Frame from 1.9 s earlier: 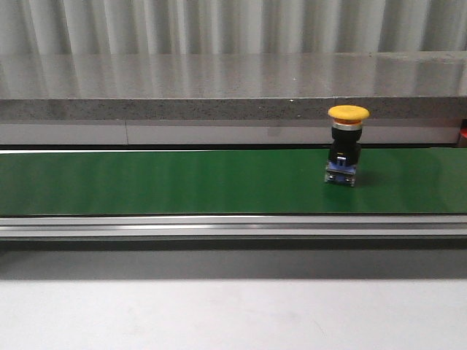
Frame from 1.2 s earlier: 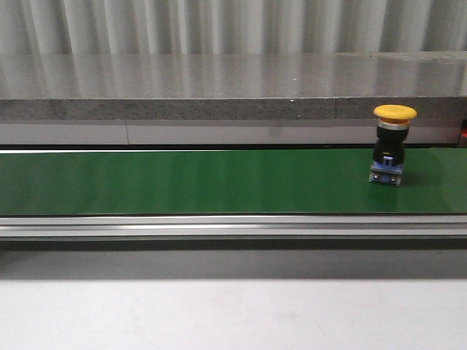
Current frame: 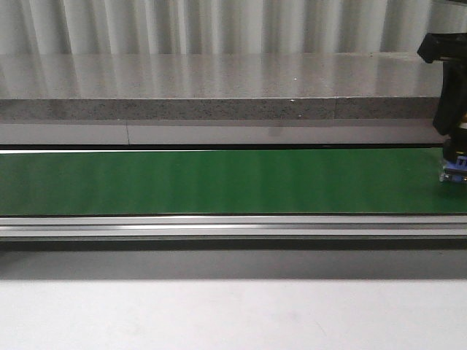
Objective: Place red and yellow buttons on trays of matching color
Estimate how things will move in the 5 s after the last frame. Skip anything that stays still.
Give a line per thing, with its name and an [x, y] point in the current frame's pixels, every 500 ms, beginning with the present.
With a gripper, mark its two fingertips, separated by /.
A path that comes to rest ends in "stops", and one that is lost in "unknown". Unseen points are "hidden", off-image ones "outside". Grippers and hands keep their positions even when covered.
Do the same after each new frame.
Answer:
robot's right gripper: [444, 122]/outside [464, 77]/outside outside outside outside outside outside outside outside outside outside

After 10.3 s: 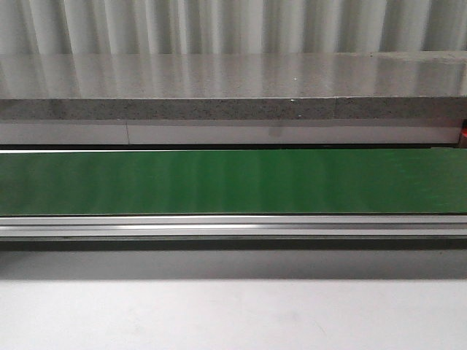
red push button: hidden hidden hidden [2, 159] [16, 154] [44, 153] [75, 153] [108, 152] [139, 152] [169, 152] [199, 152]

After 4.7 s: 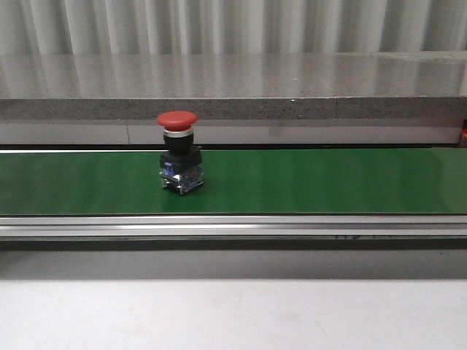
red push button: [180, 152] [211, 152] [240, 152] [270, 151] [301, 151] [331, 151] [362, 151] [394, 151] [427, 126] hidden hidden
yellow push button: hidden hidden hidden [0, 152] [16, 151] [41, 151] [69, 150] [99, 150] [129, 150] [158, 150] [189, 149]
robot's right gripper: outside outside outside outside outside outside [409, 68]/outside [370, 130]/[421, 127] [388, 122]/[418, 122] outside outside

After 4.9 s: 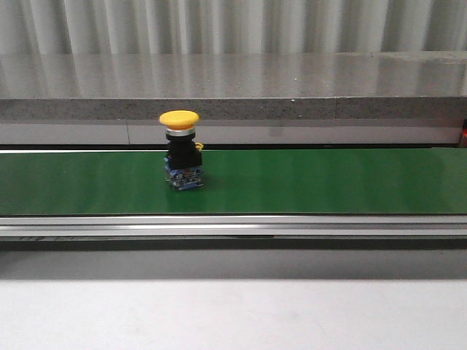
yellow push button: [182, 149] [214, 149] [241, 149] [270, 149] [299, 149] [329, 149] [360, 149] [391, 148] [422, 148] [449, 148] [460, 147]
robot's right gripper: outside outside outside outside outside outside outside outside outside [436, 126]/outside [438, 119]/outside

